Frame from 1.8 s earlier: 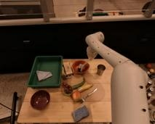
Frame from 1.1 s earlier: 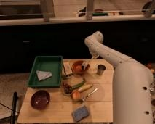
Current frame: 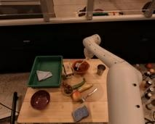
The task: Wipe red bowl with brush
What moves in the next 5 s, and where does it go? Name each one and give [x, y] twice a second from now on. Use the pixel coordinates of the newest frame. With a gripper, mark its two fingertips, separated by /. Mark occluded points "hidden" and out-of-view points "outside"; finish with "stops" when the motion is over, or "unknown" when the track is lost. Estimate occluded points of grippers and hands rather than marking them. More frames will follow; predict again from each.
white dish brush: [83, 62] [88, 62] [90, 61] [88, 61] [86, 61] [87, 63] [91, 64] [92, 62] [91, 61] [89, 61] [89, 62]
robot's right gripper: [88, 60]/[87, 59] [94, 60]/[93, 60] [96, 59]/[96, 59] [94, 58]/[94, 58] [91, 59]/[90, 59] [92, 61]/[91, 60] [95, 61]/[95, 61] [98, 60]/[97, 59] [95, 58]/[95, 58] [93, 59]/[92, 59] [92, 60]/[92, 59]

